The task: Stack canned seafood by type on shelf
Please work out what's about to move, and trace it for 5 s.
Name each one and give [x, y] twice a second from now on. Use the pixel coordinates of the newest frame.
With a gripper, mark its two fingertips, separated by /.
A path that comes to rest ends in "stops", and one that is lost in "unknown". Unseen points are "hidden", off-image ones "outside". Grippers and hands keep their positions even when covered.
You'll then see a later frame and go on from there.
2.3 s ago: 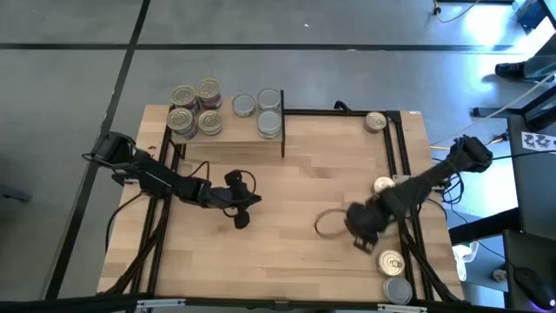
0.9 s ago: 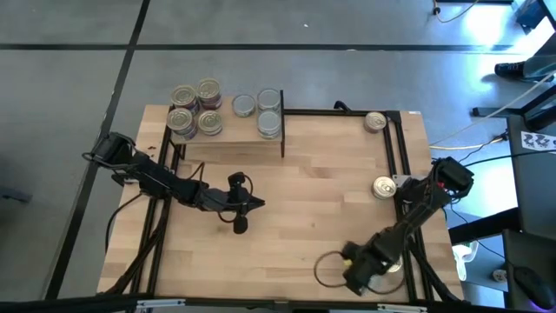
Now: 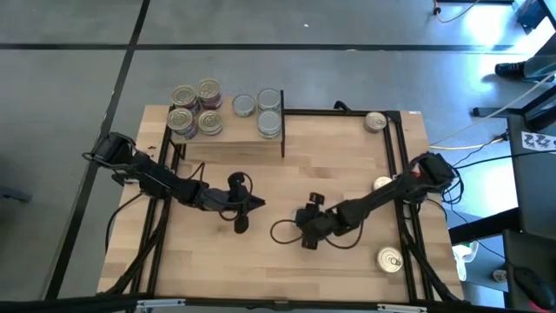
robot's left gripper: [265, 201]/[265, 203] [264, 201]/[265, 203] [266, 198]/[267, 208] [289, 203]/[290, 215] [296, 206]/[296, 217] [294, 208]/[293, 220] [290, 208]/[290, 219] [290, 208]/[289, 219] [290, 209]/[290, 220] [287, 207]/[287, 218] [286, 206]/[286, 216]
robot's right gripper: [299, 225]/[301, 215] [304, 221]/[304, 210] [320, 224]/[320, 213] [320, 230]/[322, 219] [319, 227]/[321, 217] [318, 228]/[320, 217] [310, 232]/[312, 219] [305, 237]/[301, 219] [309, 223]/[304, 210] [309, 224]/[304, 210] [303, 220]/[297, 208]

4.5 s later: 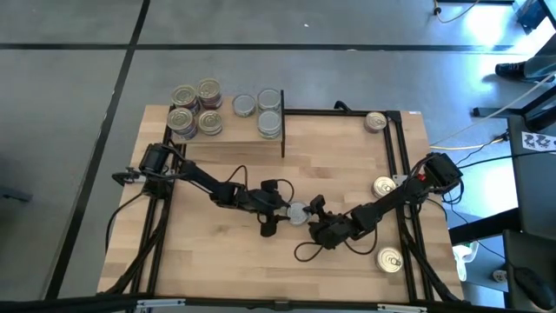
silver can with green label: [297, 213] [295, 212] [295, 210] [294, 208] [276, 189] [254, 157] [252, 162] [253, 183] [250, 186] [246, 187] [244, 179]
robot's left gripper: [287, 207]/[287, 218] [286, 206]/[286, 216] [286, 203]/[287, 214] [257, 204]/[258, 216] [238, 212]/[240, 223] [236, 214]/[237, 226] [233, 205]/[233, 219] [236, 184]/[237, 198] [240, 180]/[241, 193] [241, 178]/[242, 194] [240, 176]/[241, 184]
robot's right gripper: [309, 224]/[304, 210] [303, 220]/[297, 208] [299, 215]/[297, 208] [295, 213]/[295, 205] [278, 196]/[279, 188] [255, 164]/[256, 156] [253, 166]/[253, 158] [256, 189]/[255, 181] [252, 193]/[251, 185] [247, 195]/[246, 187] [268, 205]/[267, 182]

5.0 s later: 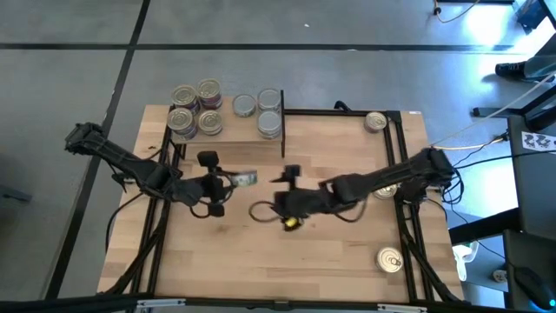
silver can with green label: [244, 179] [242, 123] [246, 103] [244, 102] [243, 103] stops
robot's left gripper: [240, 176]/[241, 184] [234, 122]/[239, 130] [241, 95]/[242, 102] [241, 93]/[242, 101] [236, 94]/[237, 102] [239, 97]/[243, 112] [240, 102]/[244, 116] [239, 103]/[243, 118] [241, 101]/[245, 117] [243, 146]/[247, 162] [245, 190]/[248, 205]
robot's right gripper: [268, 205]/[267, 182] [315, 219]/[316, 198] [314, 223]/[318, 202] [312, 224]/[316, 203] [311, 224]/[316, 203] [311, 224]/[315, 203] [311, 224]/[315, 203] [309, 225]/[313, 204] [309, 226]/[313, 205] [307, 228]/[312, 208] [350, 193]/[358, 180]

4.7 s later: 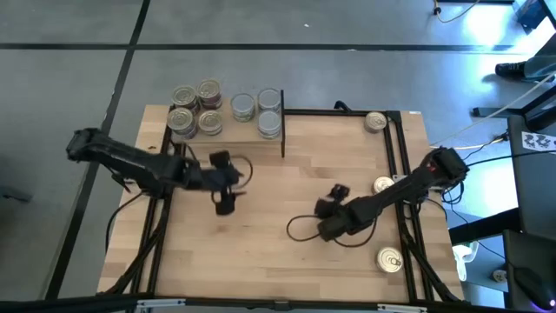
gold-lidded can with pink label: [384, 188] [384, 188] [384, 188] hidden [301, 207] [292, 210] [292, 212] [295, 214] stops
robot's left gripper: [244, 173]/[246, 189] [245, 192]/[248, 207] [244, 194]/[248, 209] [245, 194]/[249, 208] [248, 194]/[251, 209] [248, 193]/[251, 208] [270, 203]/[271, 215] [290, 210]/[290, 211] stops
robot's right gripper: [317, 220]/[323, 200] [368, 185]/[375, 176] [380, 186]/[381, 185] [349, 193]/[350, 192] [307, 209]/[307, 209] [289, 214]/[289, 214] [302, 216]/[302, 216] [304, 219]/[304, 218] [304, 222]/[304, 215] [305, 225]/[305, 209] [307, 229]/[303, 214]

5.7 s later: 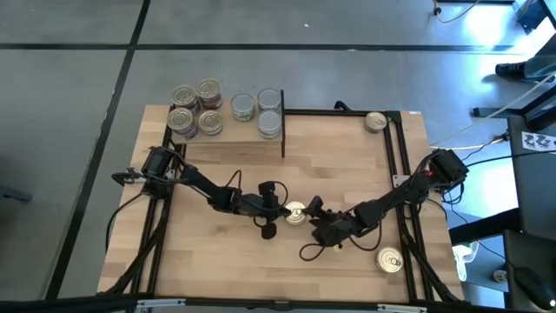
gold-lidded can with pink label: [295, 213] [295, 213] [294, 215] [291, 216] [288, 215] [286, 213] [285, 212] [285, 211] [285, 208] [282, 207] [280, 208]
robot's right gripper: [309, 221]/[303, 211] [307, 220]/[300, 213] [304, 223]/[298, 214] [304, 226]/[299, 217] [303, 229]/[298, 218] [297, 224]/[292, 216] [296, 221]/[290, 214] [296, 218]/[290, 210] [295, 212]/[288, 204] [291, 211]/[284, 204] [289, 213]/[283, 206]

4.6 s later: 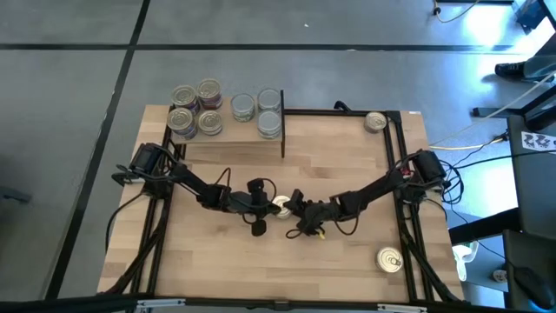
gold-lidded can with pink label: [281, 207] [279, 208] [278, 208] [279, 208] [280, 207] [284, 198] [285, 194] [278, 195] [273, 197] [268, 201] [265, 203]
robot's left gripper: [280, 209]/[280, 209] [278, 209]/[278, 209] [264, 202]/[264, 202] [270, 206]/[270, 206] [272, 207]/[272, 207] [275, 211]/[275, 211] [272, 212]/[272, 212] [258, 213]/[258, 213] [257, 194]/[257, 208] [262, 191]/[260, 210] [262, 195]/[261, 207]
robot's right gripper: [290, 210]/[284, 203] [288, 214]/[282, 207] [288, 214]/[282, 206] [288, 214]/[282, 206] [288, 215]/[282, 205] [285, 211]/[280, 203] [285, 206]/[282, 198] [274, 206]/[272, 197] [270, 207]/[269, 196] [265, 210]/[265, 198] [261, 212]/[262, 200]

